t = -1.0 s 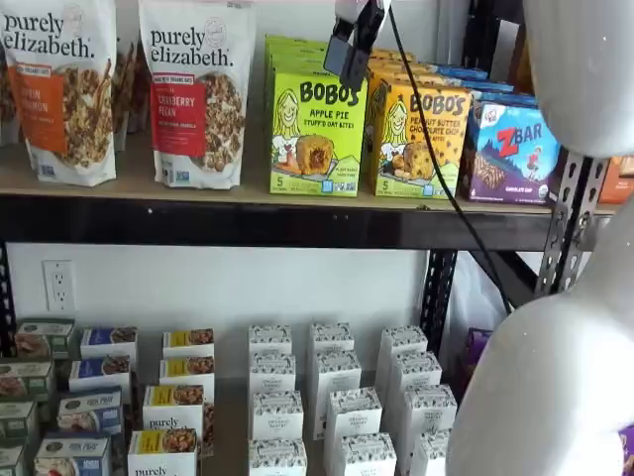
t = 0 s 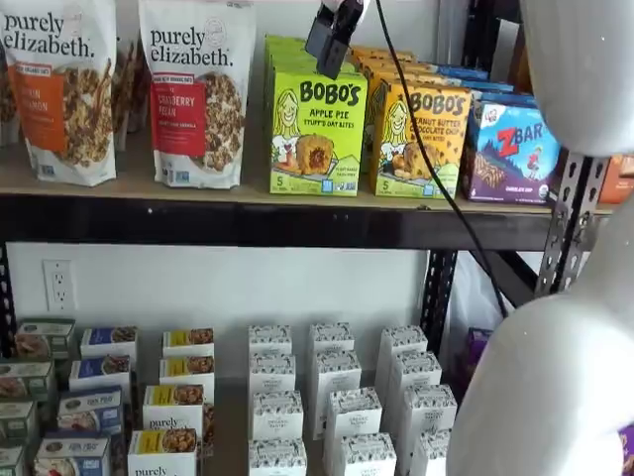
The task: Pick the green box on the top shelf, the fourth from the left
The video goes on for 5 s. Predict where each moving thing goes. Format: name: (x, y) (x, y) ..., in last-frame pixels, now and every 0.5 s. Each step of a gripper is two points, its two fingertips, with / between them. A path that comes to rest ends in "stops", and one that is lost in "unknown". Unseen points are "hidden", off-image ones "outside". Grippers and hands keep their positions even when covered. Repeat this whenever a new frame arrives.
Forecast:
robot gripper: (328, 76)/(313, 54) (329, 74)/(316, 50) (336, 85)/(324, 60) (341, 97)/(329, 71) (345, 108)/(333, 81) (343, 114)/(332, 87) (341, 117)/(332, 90) (340, 117)/(332, 92) (340, 117)/(333, 93) (338, 116)/(333, 96) (337, 115)/(332, 100)

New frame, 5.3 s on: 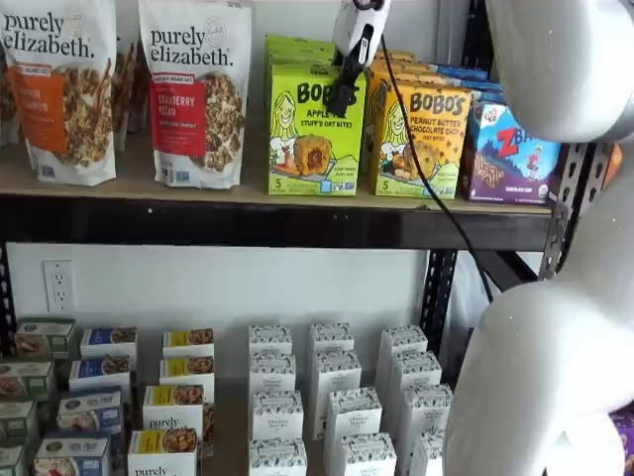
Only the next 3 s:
green Bobo's apple pie box: (315, 131) (321, 133) (330, 136) (339, 134) (347, 133) (363, 140) (380, 146)
robot gripper: (336, 114)/(332, 102) (340, 111)/(336, 100) (348, 108)/(344, 98) (355, 102)/(351, 92) (364, 101)/(359, 91) (381, 107)/(375, 97) (398, 113)/(392, 103)

